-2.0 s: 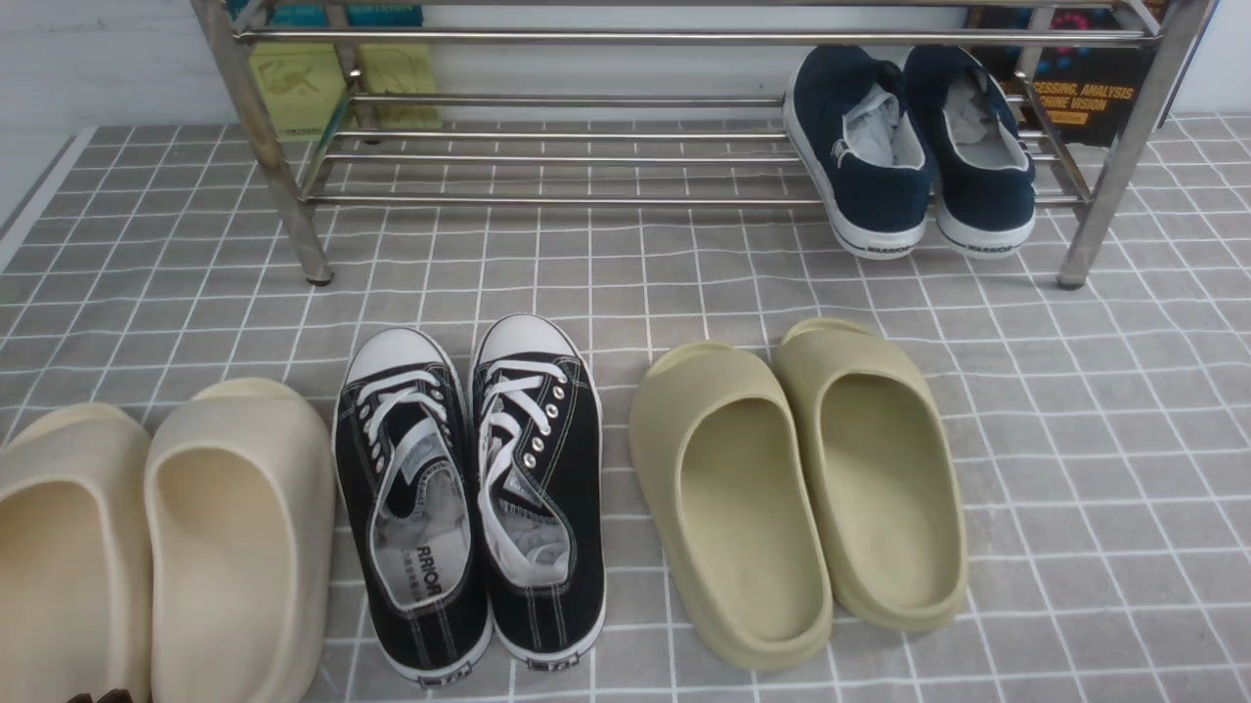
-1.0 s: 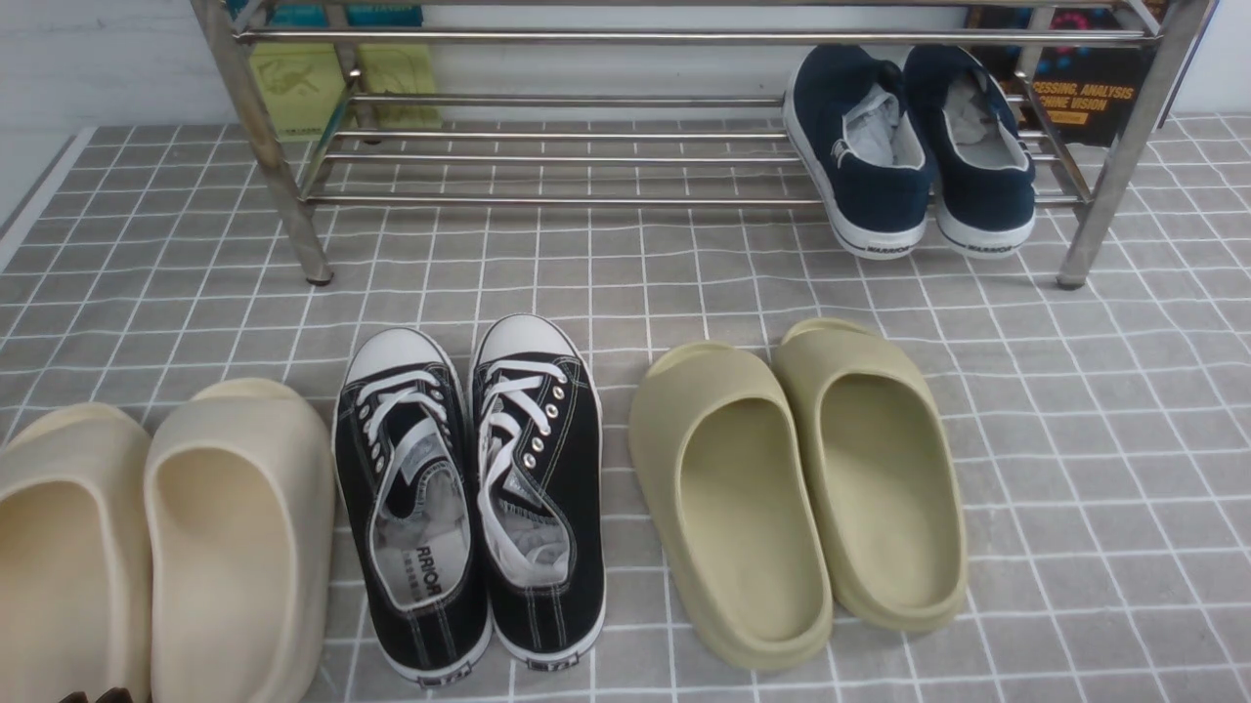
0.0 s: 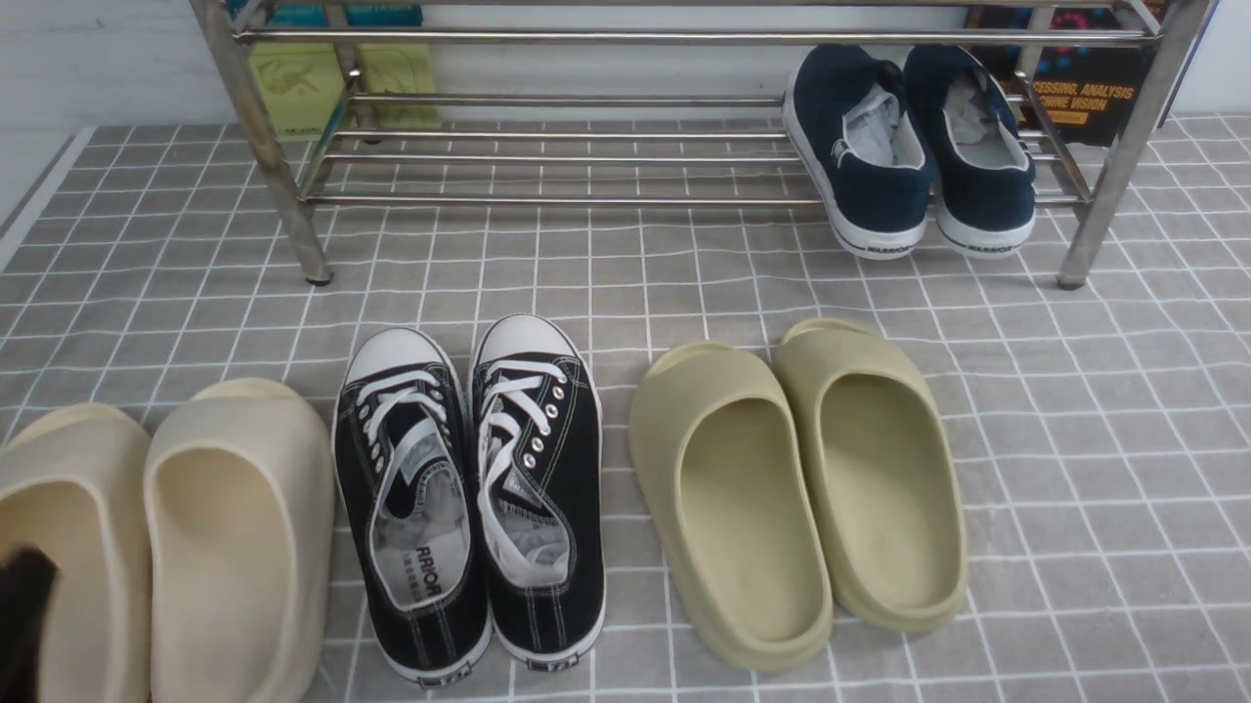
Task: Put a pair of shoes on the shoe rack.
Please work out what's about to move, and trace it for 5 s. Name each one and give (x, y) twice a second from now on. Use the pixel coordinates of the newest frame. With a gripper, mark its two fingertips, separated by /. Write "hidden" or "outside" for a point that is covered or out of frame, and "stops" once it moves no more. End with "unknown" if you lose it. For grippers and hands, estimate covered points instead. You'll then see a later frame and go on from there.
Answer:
black canvas sneaker: (414, 504) (414, 504) (414, 504) (414, 504) (414, 504) (414, 504) (403, 410) (398, 215) (465, 149) (470, 131) (467, 141)
robot's left gripper: outside/(35, 553) outside outside (196, 555)/(196, 555) (390, 512)/(391, 512) (364, 538)/(425, 524) (354, 443)/(354, 443) (380, 225)/(381, 225) (428, 148)/(428, 148) (430, 124)/(433, 123) (382, 146)/(430, 142)

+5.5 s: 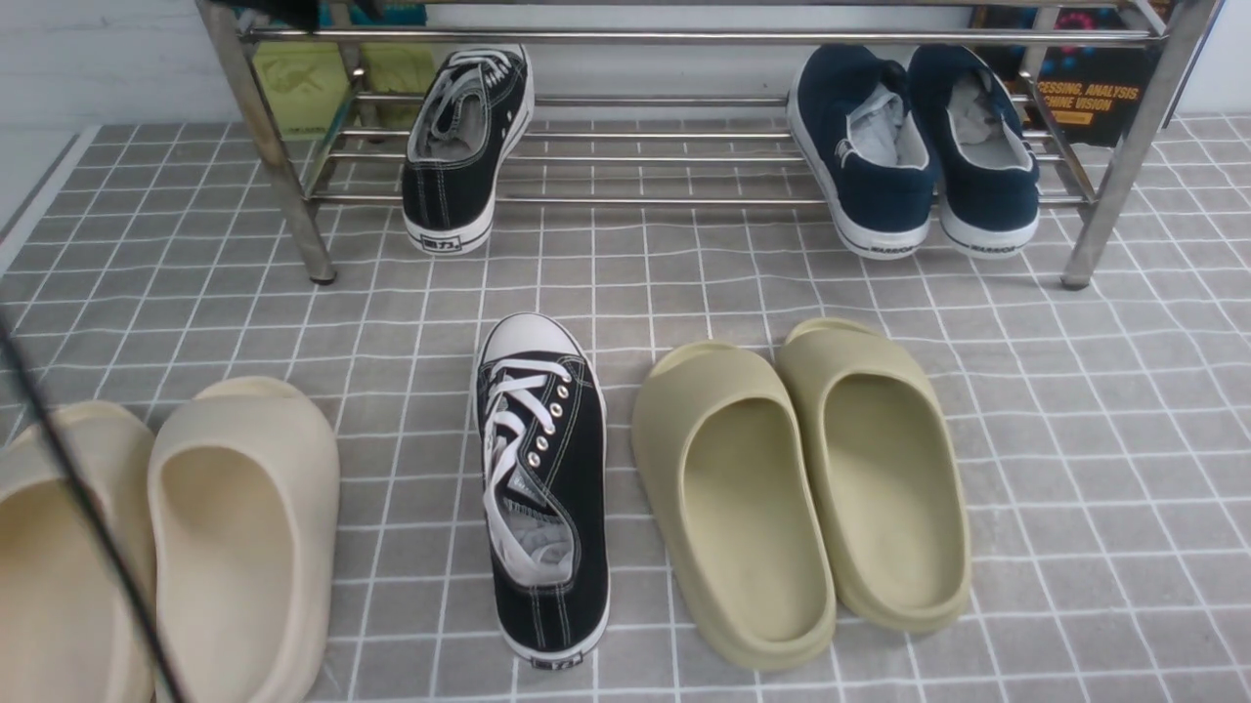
black canvas sneaker: (540, 490) (540, 490) (530, 488) (540, 490) (540, 492) (592, 273) (576, 198) (589, 172) (600, 150) stops
robot's left gripper: (356, 44)/(414, 28) (435, 496)/(479, 477) (471, 506)/(515, 493) (452, 477)/(507, 465) (502, 527)/(519, 523) (544, 287)/(544, 287) (565, 161)/(565, 161) (567, 149)/(567, 149) (552, 119)/(590, 113) outside outside

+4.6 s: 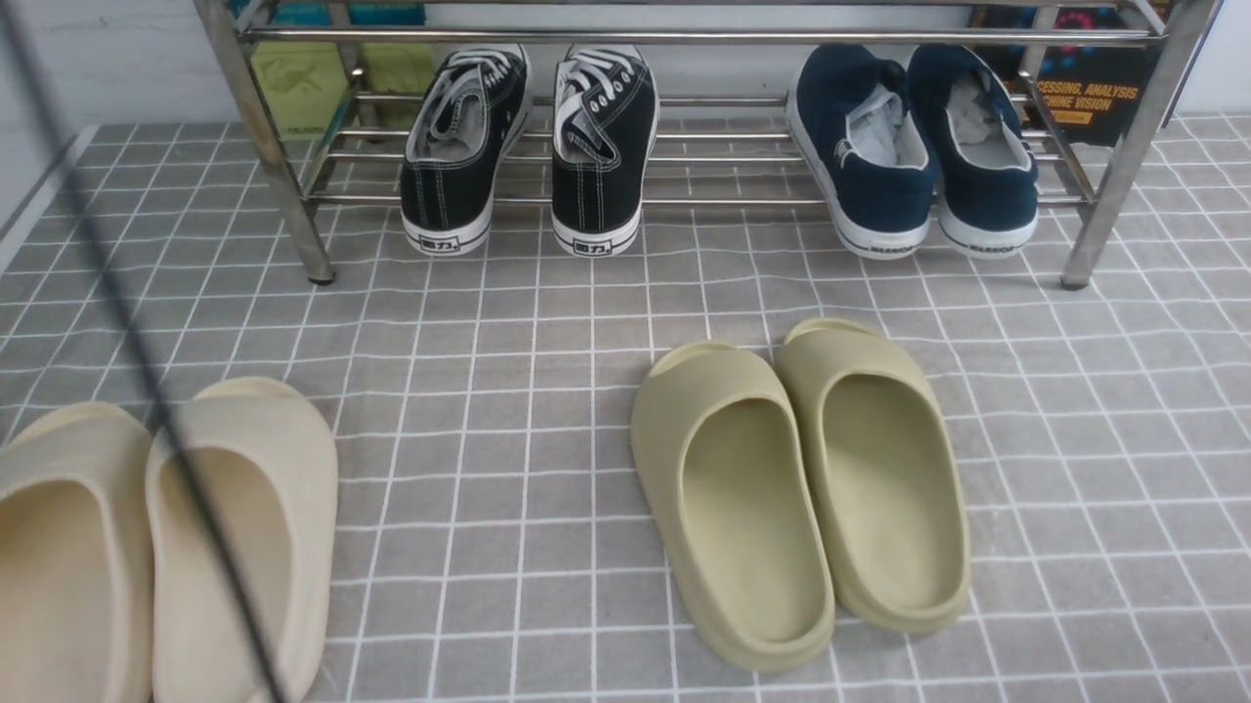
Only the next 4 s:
robot's left gripper: outside outside (147, 606)/(148, 607) (179, 662)/(179, 662) (119, 701)/(119, 701) stops

